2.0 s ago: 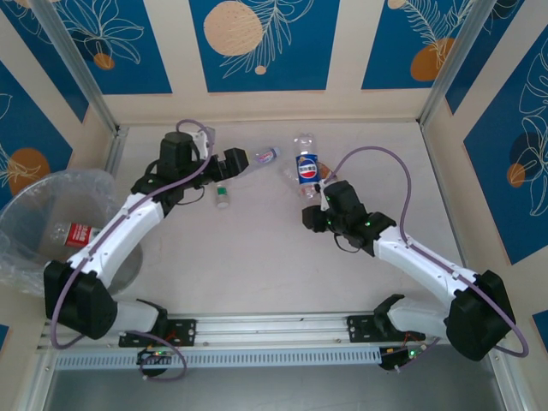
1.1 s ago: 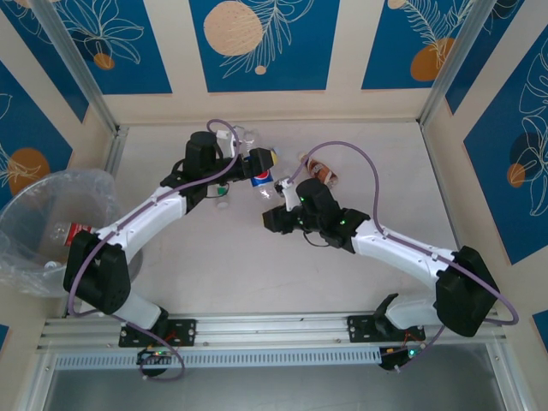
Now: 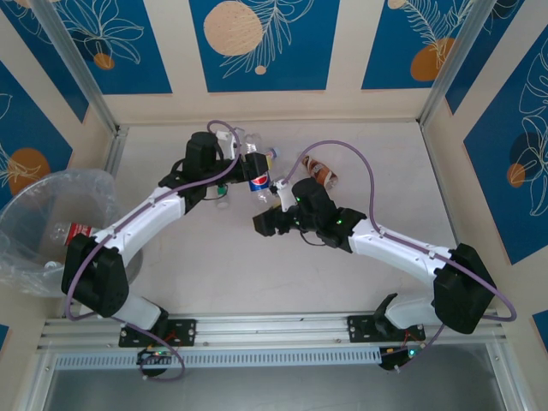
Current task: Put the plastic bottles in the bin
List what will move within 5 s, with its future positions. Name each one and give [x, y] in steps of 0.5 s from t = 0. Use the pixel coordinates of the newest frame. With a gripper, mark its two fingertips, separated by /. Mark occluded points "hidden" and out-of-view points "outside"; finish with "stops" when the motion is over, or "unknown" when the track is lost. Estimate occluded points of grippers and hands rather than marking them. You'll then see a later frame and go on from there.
Pepsi bottle with blue label: [258, 176] [253, 177] [222, 170] [185, 165] [146, 153] [97, 149] [76, 173] [69, 194] [85, 212] [79, 231] [79, 237]
robot's left gripper: [260, 166]/[271, 163] [255, 168]/[267, 164] [213, 155]/[227, 149] [174, 155]/[191, 148] [134, 139]/[154, 132] [71, 134]/[99, 125] [33, 159]/[61, 147] [39, 190]/[59, 174] [59, 210]/[79, 186] [64, 213]/[88, 182] [69, 209]/[94, 179]
robot's right gripper: [254, 219]/[271, 209] [261, 228]/[284, 212] [277, 209]/[304, 202] [301, 198]/[329, 205] [297, 197]/[324, 205] [296, 195]/[323, 203] [295, 193]/[322, 200] stops

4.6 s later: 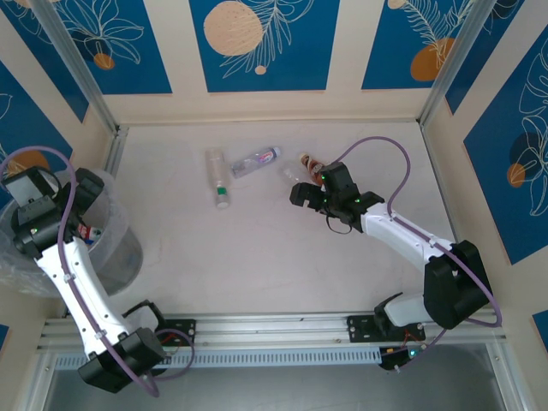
clear bottle with red and white label: [305, 187] [305, 187] [305, 187] [305, 187] [305, 187] [305, 187] [305, 187] [303, 186] [302, 184] [294, 183] [278, 183]
robot's left gripper: [65, 212]/[89, 182] [71, 208]/[96, 178] [110, 184]/[137, 162] [172, 167]/[202, 158] [180, 160]/[210, 152] [180, 162]/[210, 153] [178, 164]/[208, 155] [177, 164]/[207, 155] [179, 165]/[210, 156] [193, 168]/[222, 158] [211, 175]/[236, 164]
robot's right gripper: [297, 194]/[324, 202] [296, 190]/[323, 197] [304, 175]/[331, 182] [305, 174]/[332, 175] [314, 205]/[338, 198] [319, 220]/[337, 211] [323, 220]/[338, 210] [323, 218]/[333, 210] [323, 215]/[330, 210] [312, 213]/[319, 208] [290, 209]/[297, 207]

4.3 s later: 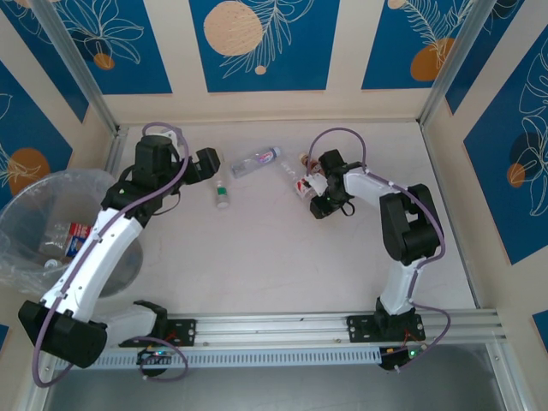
clear bottle with red and white label: [301, 182] [284, 183] [268, 183] [252, 187] [248, 187] [248, 187] [248, 186] [235, 179] [193, 176] [152, 164] [93, 154]
robot's left gripper: [184, 166]/[214, 157] [203, 172]/[231, 162] [225, 176]/[248, 165] [229, 172]/[255, 161] [236, 173]/[254, 165] [237, 170]/[253, 163] [237, 170]/[253, 163] [218, 158]/[236, 151] [176, 157]/[195, 149] [129, 144]/[150, 134] [56, 129]/[85, 119]
robot's right gripper: [317, 213]/[324, 209] [296, 209]/[304, 207] [271, 214]/[278, 213] [258, 221]/[265, 218] [254, 222]/[261, 218] [250, 223]/[262, 217] [254, 227]/[276, 213] [285, 210]/[309, 199] [311, 189]/[338, 194] [316, 186]/[343, 196] [318, 183]/[344, 193]

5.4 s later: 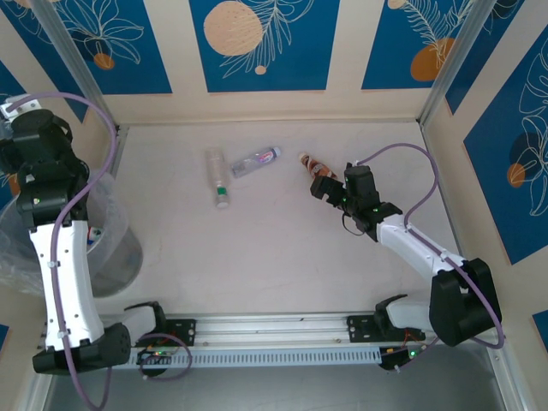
clear bottle with red and white label: [62, 159] hidden hidden [80, 219] [83, 219] [84, 218] hidden hidden hidden hidden hidden
robot's left gripper: [0, 143]/[33, 132] outside/[4, 164] [6, 188]/[32, 170] outside/[34, 165] [13, 190]/[41, 157] [56, 184]/[82, 154] [100, 174]/[128, 152] [137, 170]/[166, 153] [139, 168]/[168, 151] [138, 169]/[168, 153] [145, 171]/[174, 155]
robot's right gripper: [318, 184]/[344, 194] [318, 180]/[344, 191] [319, 178]/[344, 189] [319, 179]/[345, 189] [316, 181]/[341, 191] [318, 177]/[345, 181] [323, 175]/[350, 175] [320, 174]/[345, 172] [316, 180]/[339, 176] [319, 188]/[336, 182] [321, 187]/[334, 182]

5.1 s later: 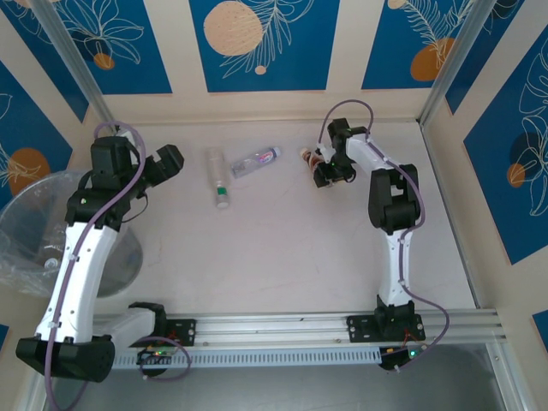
brown coffee bottle: [318, 168] [311, 162] [305, 157] [287, 158] [271, 166] [262, 171] [258, 175] [253, 180] [242, 183] [223, 176] [192, 163]
robot's left gripper: [147, 171]/[176, 155] [167, 167]/[192, 152] [196, 166]/[220, 154] [240, 167]/[263, 161] [254, 154]/[272, 147] [257, 148]/[266, 145] [256, 150]/[263, 148] [250, 156]/[258, 153] [237, 158]/[247, 155] [210, 157]/[221, 153] [172, 145]/[184, 141]
robot's right gripper: [321, 185]/[334, 181] [318, 182]/[332, 179] [302, 179]/[314, 180] [282, 183]/[294, 184] [265, 190]/[274, 190] [255, 194]/[263, 192] [252, 196]/[264, 193] [261, 190]/[278, 187] [283, 179]/[307, 181] [294, 178]/[319, 186] [299, 176]/[323, 186]

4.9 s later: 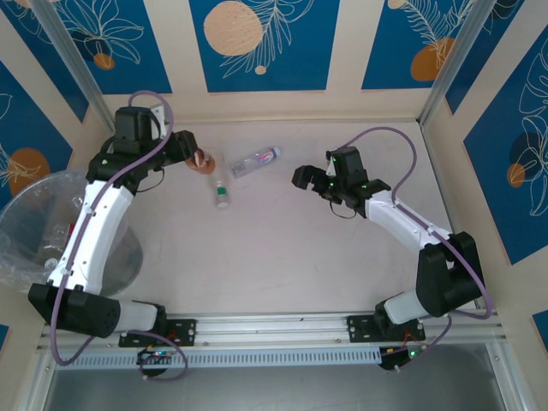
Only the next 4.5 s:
brown coffee bottle: [198, 159] [169, 176] [145, 192] [146, 216] [163, 243] [166, 253] [169, 256] [171, 224] [156, 175] [83, 160]
robot's left gripper: [180, 145]/[193, 142] [141, 138]/[155, 133] [138, 158]/[164, 149] [166, 171]/[197, 162] [169, 179]/[201, 170] [159, 249]/[188, 232] [163, 277]/[184, 260] [178, 261]/[187, 256] [168, 195]/[179, 190] [104, 175]/[116, 168]
robot's right gripper: [297, 178]/[322, 188] [301, 178]/[325, 188] [302, 177]/[326, 188] [303, 179]/[326, 190] [304, 184]/[328, 194] [305, 188]/[329, 198] [305, 189]/[329, 199] [305, 189]/[329, 199] [304, 185]/[329, 194] [304, 184]/[329, 194]

